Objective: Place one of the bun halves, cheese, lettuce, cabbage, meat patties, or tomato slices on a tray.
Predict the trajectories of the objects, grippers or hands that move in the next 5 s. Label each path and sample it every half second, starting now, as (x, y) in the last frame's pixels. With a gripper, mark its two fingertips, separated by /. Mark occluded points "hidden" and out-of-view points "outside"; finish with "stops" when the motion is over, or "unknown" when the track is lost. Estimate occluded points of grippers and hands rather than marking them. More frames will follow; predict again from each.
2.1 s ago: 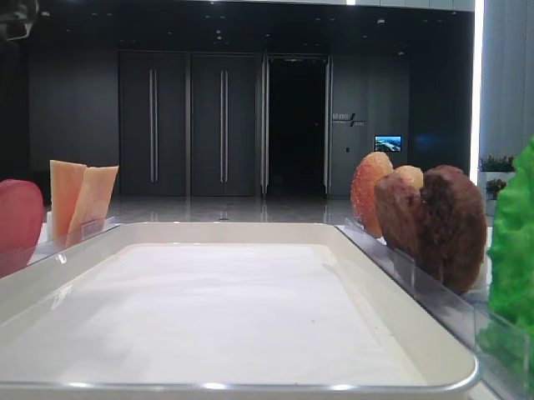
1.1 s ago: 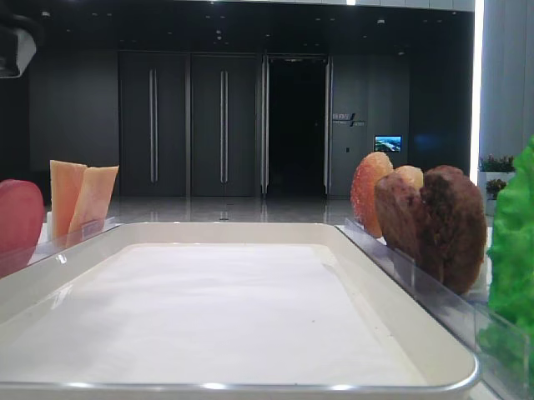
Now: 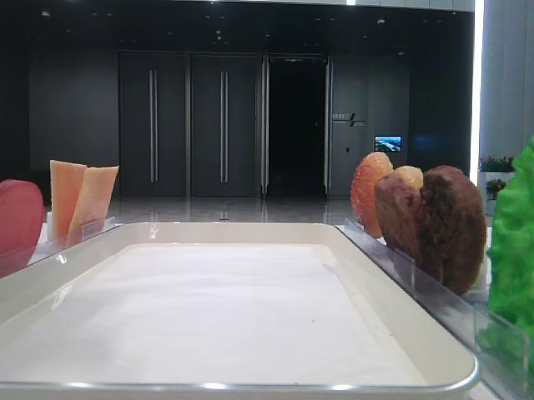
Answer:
toasted bottom bun half: hidden hidden hidden (186, 192) (209, 222) (232, 252) (236, 265) (218, 269) (208, 284) (201, 307) (199, 315)
black two-finger gripper: outside outside outside (144, 157)/(187, 151) (167, 190)/(208, 181) (191, 224)/(229, 212) (192, 243)/(242, 220) (159, 258)/(246, 209) (112, 233)/(203, 190) (51, 208)/(152, 161) (19, 172)/(106, 127)

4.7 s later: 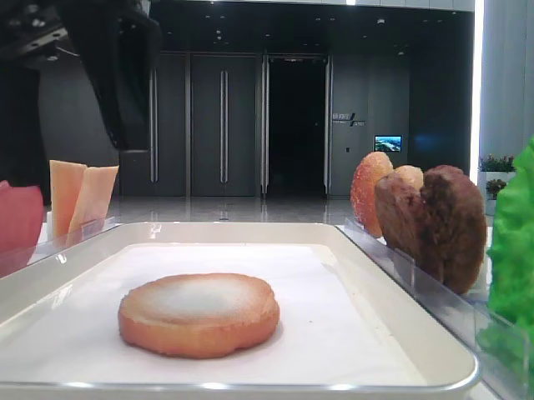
black two-finger gripper: (28, 198)/(133, 150) (14, 157)/(91, 114) (0, 117)/(48, 78) outside outside outside outside outside outside outside outside

